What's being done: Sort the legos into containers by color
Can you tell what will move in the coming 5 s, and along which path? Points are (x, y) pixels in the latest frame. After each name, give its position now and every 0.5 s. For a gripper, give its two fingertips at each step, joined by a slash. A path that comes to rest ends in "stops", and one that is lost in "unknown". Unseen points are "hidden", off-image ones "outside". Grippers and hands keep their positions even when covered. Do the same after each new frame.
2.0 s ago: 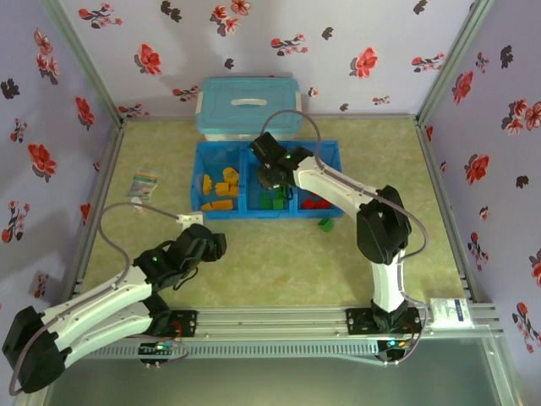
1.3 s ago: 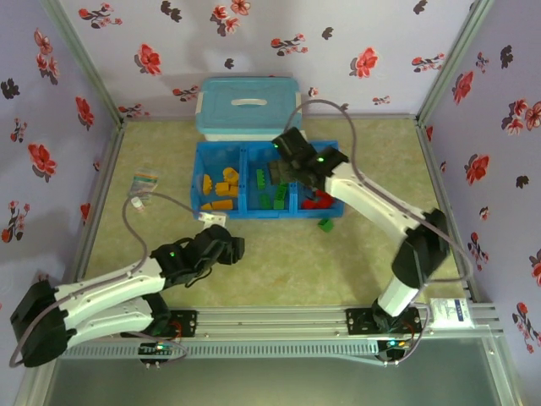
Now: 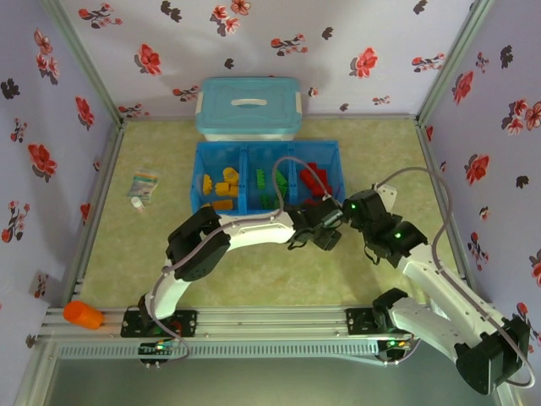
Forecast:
robot's left gripper: (314, 224)/(332, 236) (320, 223)/(336, 235) (321, 227)/(330, 233) (297, 205)/(307, 210) (263, 177)/(274, 179) (254, 165)/(279, 169) (217, 173)/(246, 178) (152, 197)/(187, 195) (142, 215)/(175, 211) (128, 224)/(161, 212) (119, 230)/(151, 215)
robot's right gripper: (352, 206)/(384, 217) (367, 205)/(399, 219) (377, 207)/(409, 223) (375, 208)/(407, 224) (358, 210)/(389, 223) (356, 211)/(387, 223) (356, 207)/(389, 216) (370, 205)/(404, 212) (378, 216)/(412, 225) (378, 219)/(411, 228) (383, 212)/(415, 224)

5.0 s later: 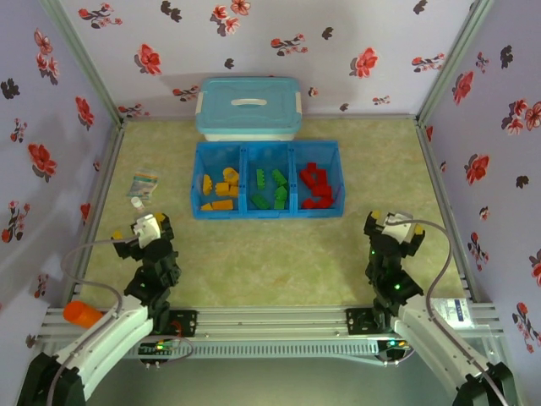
robot's left gripper: (119, 230)/(151, 215) (121, 227)/(152, 214) (121, 222)/(152, 209) (125, 215)/(156, 203) (128, 208)/(158, 196) (145, 197)/(176, 192) (142, 189)/(173, 185) (146, 189)/(175, 186) stops
robot's right gripper: (382, 213)/(415, 225) (385, 209)/(416, 222) (382, 205)/(412, 217) (382, 197)/(411, 210) (373, 191)/(402, 200) (368, 191)/(397, 198) (375, 181)/(404, 191) (368, 185)/(397, 192) (363, 185)/(391, 191) stops

